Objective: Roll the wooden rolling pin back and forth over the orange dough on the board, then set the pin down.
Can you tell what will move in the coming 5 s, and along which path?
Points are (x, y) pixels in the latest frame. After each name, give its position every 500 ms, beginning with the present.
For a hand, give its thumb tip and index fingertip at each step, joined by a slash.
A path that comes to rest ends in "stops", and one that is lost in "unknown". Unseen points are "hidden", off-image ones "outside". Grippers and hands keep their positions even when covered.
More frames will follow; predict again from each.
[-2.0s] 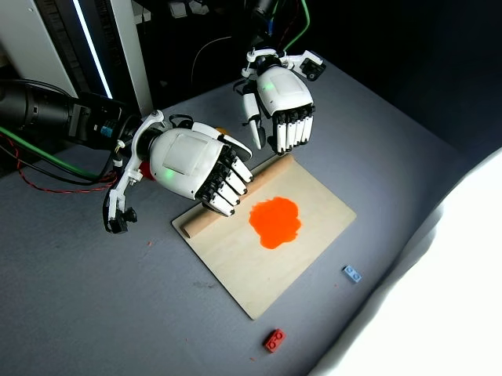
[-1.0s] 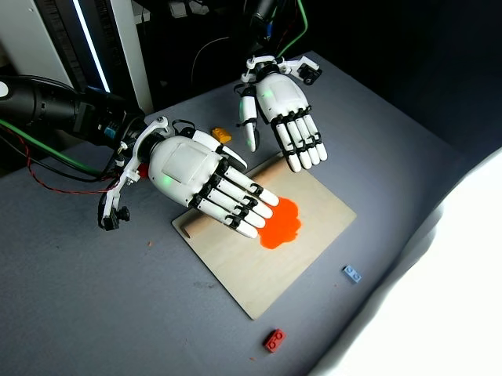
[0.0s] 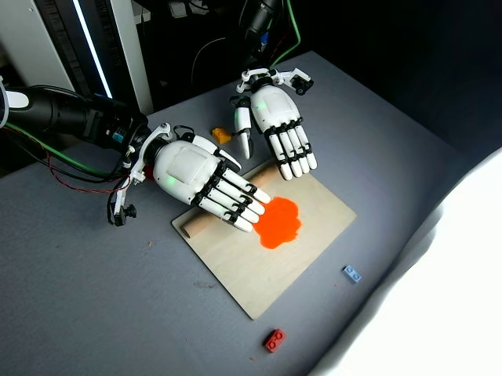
wooden rolling pin: (238, 195) (238, 195) (238, 195) (239, 196) (240, 197) (242, 197) (245, 201) (248, 203) (251, 205) (254, 210) (257, 213)
left robot hand: (241, 168)/(270, 201) (237, 180)/(265, 212) (235, 186)/(262, 217) (235, 188)/(262, 220) (235, 190)/(261, 223) (235, 193)/(261, 226) (237, 195)/(264, 228) (239, 199)/(266, 233) (242, 201)/(270, 236) (245, 206)/(273, 241) (248, 210)/(275, 247)
right robot hand: (248, 158)/(288, 179) (246, 161)/(286, 183) (249, 164)/(290, 185) (251, 168)/(291, 189) (253, 171)/(292, 192) (255, 174)/(293, 196) (257, 179)/(295, 201) (260, 183)/(297, 205) (260, 186)/(300, 208) (263, 189)/(303, 213) (267, 193)/(307, 217)

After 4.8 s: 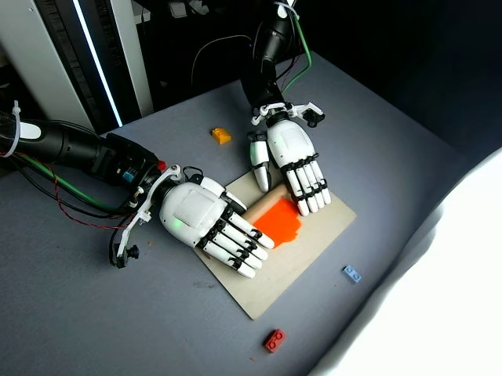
wooden rolling pin: (256, 211) (260, 215) (263, 219) (267, 223) (272, 228) (275, 231) (277, 234) (278, 237) (278, 239) (279, 241) (280, 243)
left robot hand: (246, 209)/(274, 245) (250, 212)/(278, 250) (254, 216)/(281, 254) (258, 220)/(286, 259) (263, 226)/(290, 267) (265, 231)/(291, 273) (266, 233)/(292, 276) (267, 235)/(294, 279) stops
right robot hand: (265, 191)/(305, 215) (271, 195)/(310, 219) (274, 199)/(314, 224) (276, 203)/(318, 229) (280, 207)/(322, 232) (283, 211)/(326, 236) (285, 215)/(328, 240) (286, 219)/(330, 245) (287, 221)/(331, 249) (287, 224)/(332, 253) (288, 227)/(332, 256)

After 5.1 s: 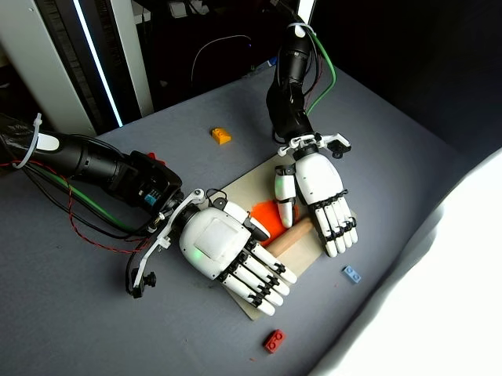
wooden rolling pin: (280, 243) (280, 244) (279, 242) (277, 240) (275, 238) (272, 235) (270, 231) (268, 228) (267, 226) (265, 222) (262, 218)
left robot hand: (270, 237)/(296, 281) (269, 236)/(296, 280) (265, 230)/(290, 273) (262, 225)/(286, 267) (260, 223)/(282, 264) (256, 220)/(278, 260) (253, 216)/(275, 257) (251, 213)/(274, 253) (251, 212)/(274, 251) (249, 209)/(272, 249) (246, 205)/(268, 245)
right robot hand: (288, 227)/(333, 256) (288, 227)/(333, 256) (287, 225)/(331, 254) (286, 222)/(328, 251) (282, 216)/(321, 246) (279, 210)/(316, 240) (277, 204)/(313, 234) (277, 198)/(311, 228) (276, 194)/(311, 224) (272, 189)/(307, 218) (270, 185)/(305, 211)

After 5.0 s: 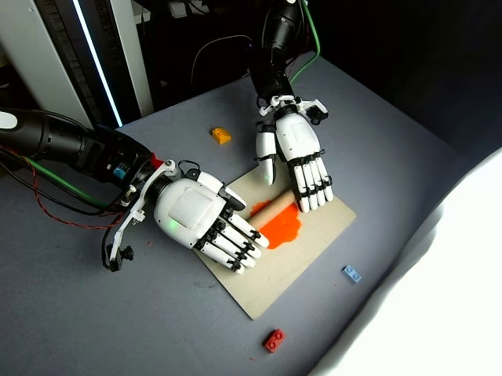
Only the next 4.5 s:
wooden rolling pin: (262, 218) (256, 213) (252, 208) (249, 203) stops
left robot hand: (246, 205)/(268, 245) (241, 200)/(264, 238) (237, 195)/(261, 232) (234, 190)/(258, 227) (233, 191)/(256, 227) (232, 191)/(255, 226) (233, 192)/(257, 229) (241, 194)/(266, 233) (229, 190)/(257, 238) (224, 185)/(238, 220)
right robot hand: (270, 185)/(305, 211) (266, 181)/(302, 208) (258, 175)/(294, 202) (253, 171)/(288, 197) (254, 169)/(289, 195) (255, 168)/(291, 194) (248, 168)/(284, 196) (250, 167)/(289, 197) (256, 152)/(305, 189) (243, 134)/(275, 176)

